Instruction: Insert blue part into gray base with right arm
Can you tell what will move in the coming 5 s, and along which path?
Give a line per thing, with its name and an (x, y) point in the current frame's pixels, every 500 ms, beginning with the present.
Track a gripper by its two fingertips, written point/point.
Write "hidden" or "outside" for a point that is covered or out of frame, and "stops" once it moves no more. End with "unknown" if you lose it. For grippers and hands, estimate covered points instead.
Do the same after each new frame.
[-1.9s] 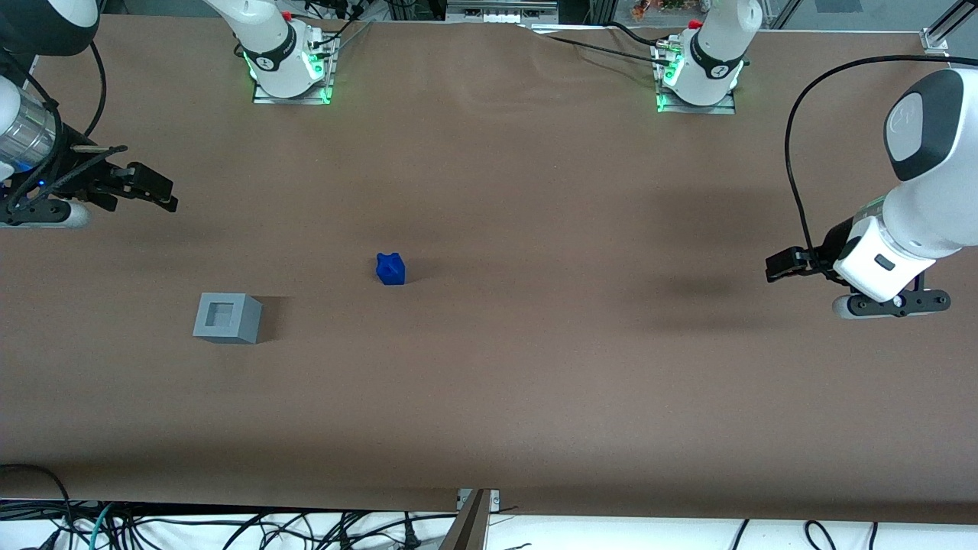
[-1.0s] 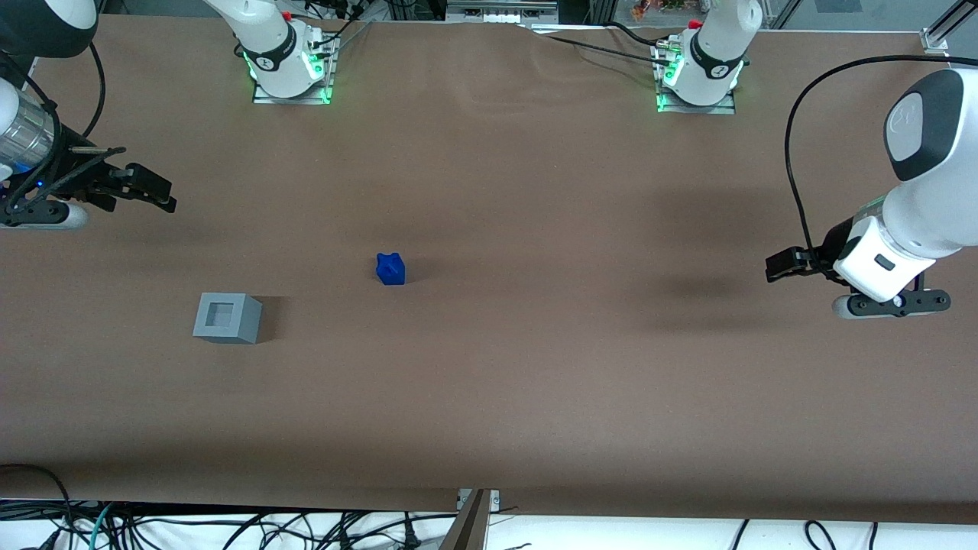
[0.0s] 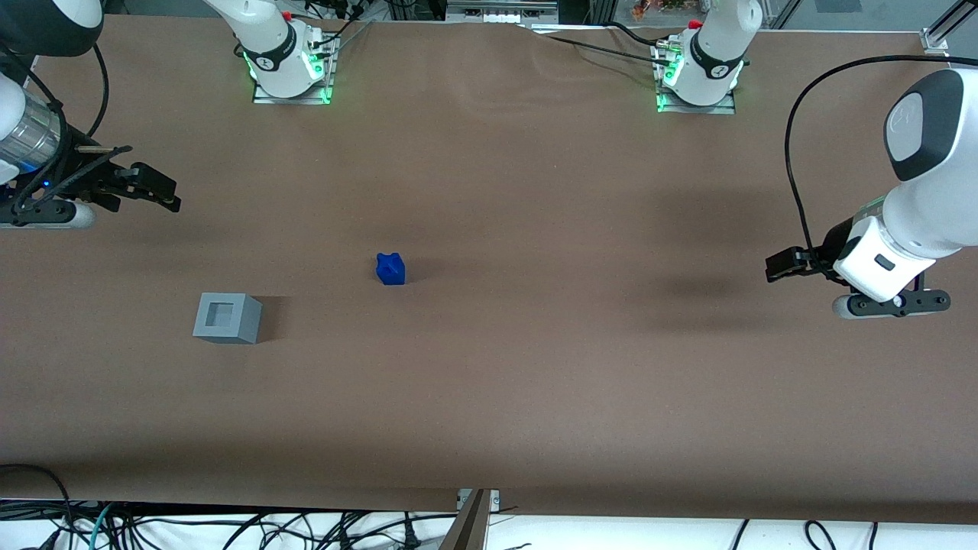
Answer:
gripper: (120, 208)/(175, 207) (122, 204)/(176, 204) (121, 204)/(176, 204) (121, 204)/(176, 204) (122, 205)/(177, 205) (226, 230)/(279, 227) (315, 263)/(362, 263) (365, 269)/(408, 272) (367, 270)/(408, 271) (373, 269)/(406, 269) (379, 271)/(401, 270)

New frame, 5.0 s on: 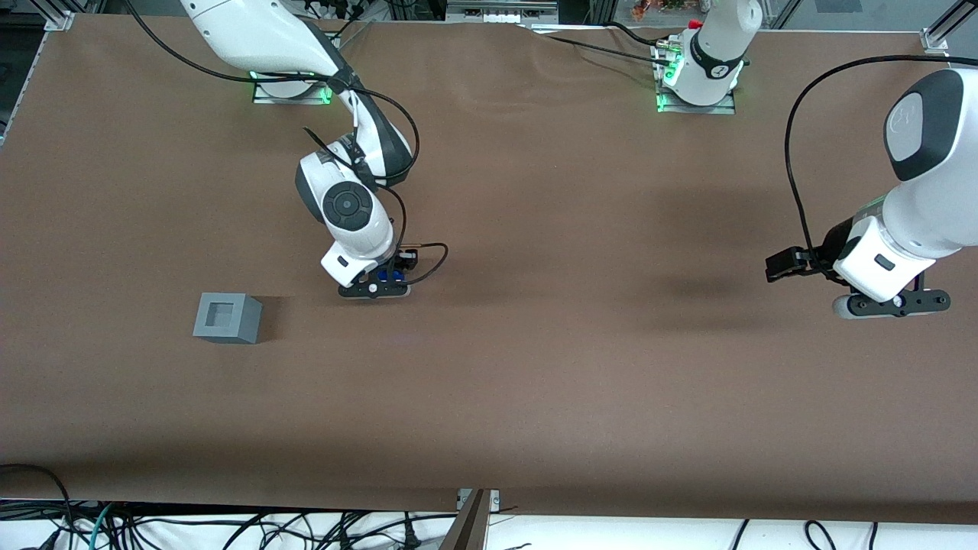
blue part: (391, 267) (346, 281) (266, 295) (224, 303) (209, 311) (215, 323) (215, 318) (214, 313) stops
gripper: (379, 271)/(401, 270) (334, 279)/(358, 277) (248, 292)/(274, 290) (207, 299)/(234, 299) (189, 309)/(216, 309) (199, 324)/(225, 324) (198, 320)/(223, 318) (196, 315)/(220, 312) stops

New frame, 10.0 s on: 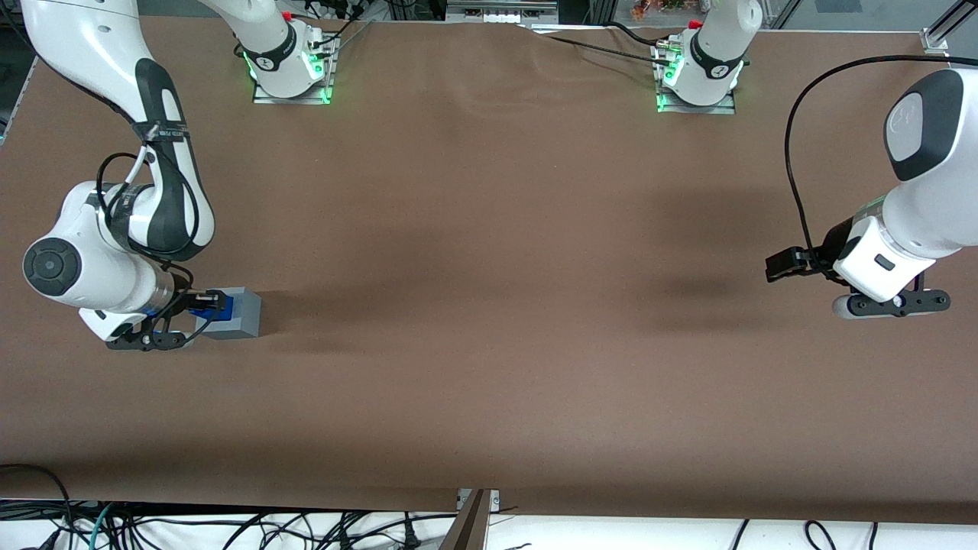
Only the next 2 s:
gripper: (198, 307)/(222, 307) (184, 308)/(229, 307) (148, 280)/(197, 278) (90, 204)/(149, 196) (107, 204)/(164, 199)

